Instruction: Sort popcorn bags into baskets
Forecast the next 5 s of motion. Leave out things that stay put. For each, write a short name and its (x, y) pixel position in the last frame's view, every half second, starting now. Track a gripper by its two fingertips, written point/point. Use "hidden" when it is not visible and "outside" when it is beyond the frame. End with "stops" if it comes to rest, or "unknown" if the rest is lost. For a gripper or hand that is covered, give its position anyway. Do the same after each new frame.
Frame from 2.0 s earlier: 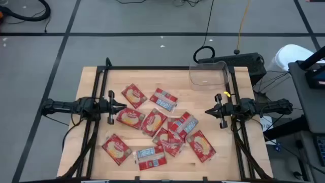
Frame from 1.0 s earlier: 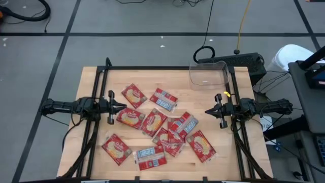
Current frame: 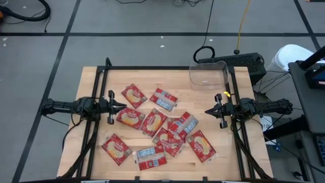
robot's left gripper: (127, 106)/(127, 107) (127, 106)/(127, 107) (127, 106)/(127, 107) (127, 106)/(127, 107) (127, 106)/(127, 107) (125, 104)/(125, 105) (125, 101)/(124, 102) (132, 107)/(132, 109) (136, 110)/(136, 112) (140, 116)/(140, 117) (139, 123)/(139, 130)
robot's right gripper: (205, 114)/(205, 114) (205, 114)/(205, 114) (205, 114)/(205, 114) (205, 114)/(205, 114) (205, 114)/(205, 114) (205, 114)/(205, 114) (205, 113)/(205, 113) (203, 112)/(203, 112) (206, 100)/(206, 100) (191, 108)/(191, 108) (185, 126)/(185, 126)

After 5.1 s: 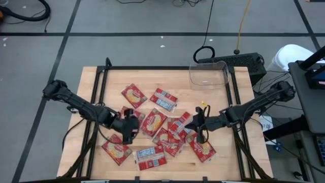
red popcorn bag: (131, 118) (131, 118) (131, 118) (132, 116) (138, 113) (151, 111) (154, 113) (155, 113) (162, 113) (170, 108) (173, 110)
robot's left gripper: (139, 125)/(139, 133) (128, 124)/(128, 131) (126, 119)/(126, 126) (129, 120)/(129, 121) (133, 116)/(133, 116) (147, 115)/(147, 115) (150, 116)/(150, 117) (150, 117)/(150, 117) (152, 109)/(153, 114) (154, 107)/(156, 117) (163, 104)/(166, 113)
robot's right gripper: (185, 127)/(185, 127) (183, 130)/(183, 130) (181, 130)/(181, 130) (181, 131)/(181, 131) (178, 124)/(178, 124) (171, 122)/(171, 117) (166, 122)/(166, 116) (163, 118)/(162, 115) (168, 116)/(167, 116) (178, 110)/(178, 110) (185, 111)/(185, 111)

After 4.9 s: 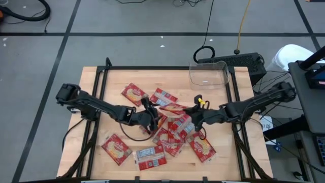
red popcorn bag: (173, 110) (176, 109) (174, 104) (163, 98) (162, 94) (166, 92) (169, 90) (170, 90) (171, 90) (173, 90) (177, 88)
robot's left gripper: (160, 104)/(163, 115) (167, 105)/(168, 108) (162, 100)/(162, 100) (155, 91)/(155, 91) (160, 85)/(160, 85) (161, 81)/(161, 81) (162, 82)/(163, 82) (162, 84)/(162, 84) (160, 86)/(160, 86) (155, 85)/(157, 87) (149, 90)/(156, 97)
robot's right gripper: (184, 111)/(184, 111) (187, 111)/(187, 111) (188, 107)/(189, 104) (184, 105)/(187, 101) (181, 107)/(183, 103) (177, 107)/(178, 104) (172, 105)/(173, 101) (173, 101)/(173, 99) (175, 100)/(174, 97) (173, 99)/(173, 98) (177, 98)/(177, 97)

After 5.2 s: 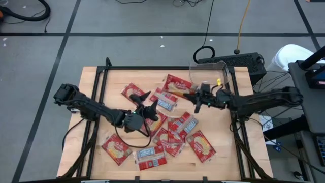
red popcorn bag: (178, 86) (197, 73) (207, 69) (214, 69) (218, 71) (219, 71) (220, 72) (218, 75) (205, 77) (196, 76) (199, 77)
robot's left gripper: (151, 91)/(158, 99) (156, 88)/(160, 95) (157, 90)/(160, 96) (157, 92)/(159, 98) (157, 92)/(160, 99) (159, 95)/(161, 102) (160, 98)/(161, 105) stops
robot's right gripper: (184, 93)/(184, 92) (202, 76)/(202, 76) (210, 73)/(211, 72) (220, 72)/(221, 72) (222, 74)/(222, 74) (222, 74)/(223, 74) (222, 75)/(223, 74) (221, 84)/(222, 83) (206, 78)/(207, 78) (196, 76)/(196, 76) (201, 77)/(201, 76)

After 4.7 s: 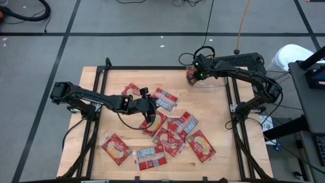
red popcorn bag: (193, 76) (203, 78) (210, 78) (211, 78) (213, 77) (215, 77) (217, 76) (219, 76) (221, 76) stops
robot's right gripper: (194, 76)/(195, 76) (211, 76)/(212, 76) (207, 83)/(208, 82) (217, 76)/(217, 76) (214, 76)/(214, 76) (215, 79)/(216, 78) (218, 77)/(219, 77) (221, 76)/(225, 75) (224, 74)/(229, 72) (224, 74)/(231, 71) (223, 67)/(231, 64)

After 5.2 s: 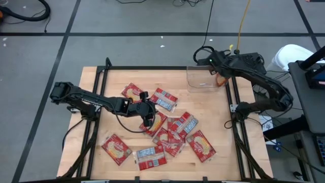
robot's left gripper: (157, 104)/(158, 110) (156, 103)/(158, 110) (152, 112)/(154, 118) (149, 127)/(151, 135) (147, 130)/(147, 139) (149, 129)/(149, 136) (150, 132)/(150, 133) (151, 128)/(151, 129) (155, 129)/(155, 129) stops
robot's right gripper: (220, 62)/(229, 59) (191, 86)/(195, 79) (183, 120)/(183, 111) (179, 127)/(179, 118) (176, 133)/(176, 124) (176, 134)/(176, 125) (177, 136)/(177, 127) (177, 129)/(179, 121) (169, 134)/(170, 125) (159, 128)/(159, 121) (159, 121)/(159, 121)

